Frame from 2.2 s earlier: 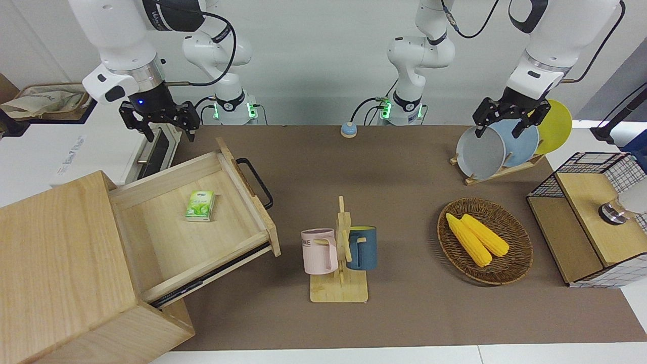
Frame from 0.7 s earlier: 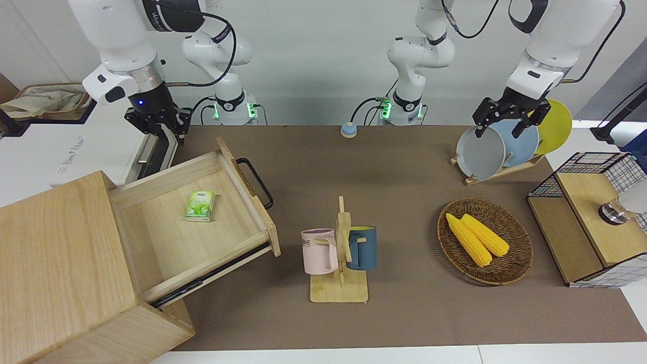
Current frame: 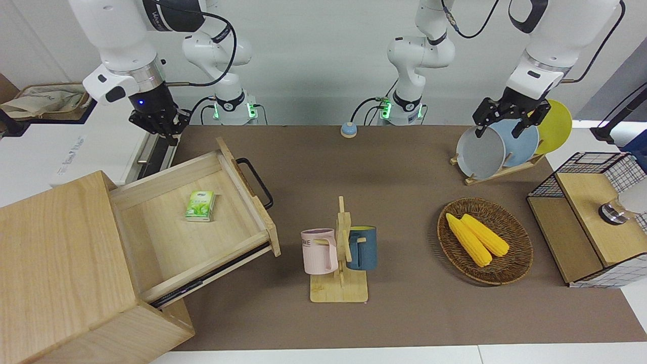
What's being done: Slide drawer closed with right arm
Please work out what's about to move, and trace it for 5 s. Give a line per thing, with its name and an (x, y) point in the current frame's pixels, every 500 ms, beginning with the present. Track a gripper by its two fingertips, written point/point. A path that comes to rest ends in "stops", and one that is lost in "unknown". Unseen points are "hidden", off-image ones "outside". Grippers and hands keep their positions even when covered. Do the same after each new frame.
robot's right gripper: (174, 144)/(175, 144) (176, 137)/(177, 137) (196, 117)/(196, 117) (246, 105)/(247, 105) (277, 125)/(277, 125) (294, 152)/(294, 152) (298, 166)/(298, 166) (297, 174)/(297, 174) (291, 183)/(291, 183) (277, 191)/(277, 192) (274, 198)/(274, 198)

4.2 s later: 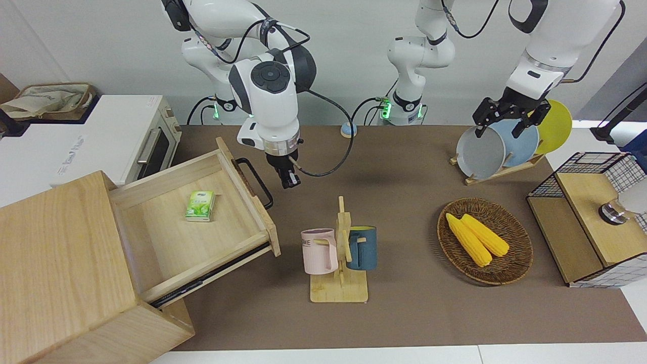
wooden drawer with black handle: (191, 221) (184, 224) (178, 227) (161, 235) (137, 247) (110, 259) (91, 268) (83, 272) stops
small green packet: (200, 205) (193, 208) (187, 211) (169, 219) (151, 227) hidden hidden hidden hidden hidden hidden
robot's right gripper: (287, 186)/(287, 186) (274, 195)/(274, 195) (268, 200)/(268, 200) (246, 207)/(246, 207) (225, 212)/(225, 212) (199, 216)/(199, 216) (173, 217)/(174, 218) (168, 217)/(168, 217) (164, 214)/(164, 214) (164, 214)/(164, 214) (176, 214)/(176, 214)

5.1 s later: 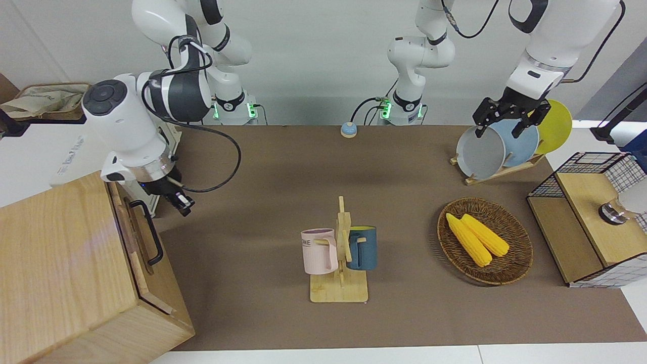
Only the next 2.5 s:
robot's right gripper: (186, 214)/(186, 214) (222, 190)/(223, 190) (201, 158)/(201, 158) (197, 150)/(199, 149) (182, 147)/(209, 147) (171, 142)/(208, 143)

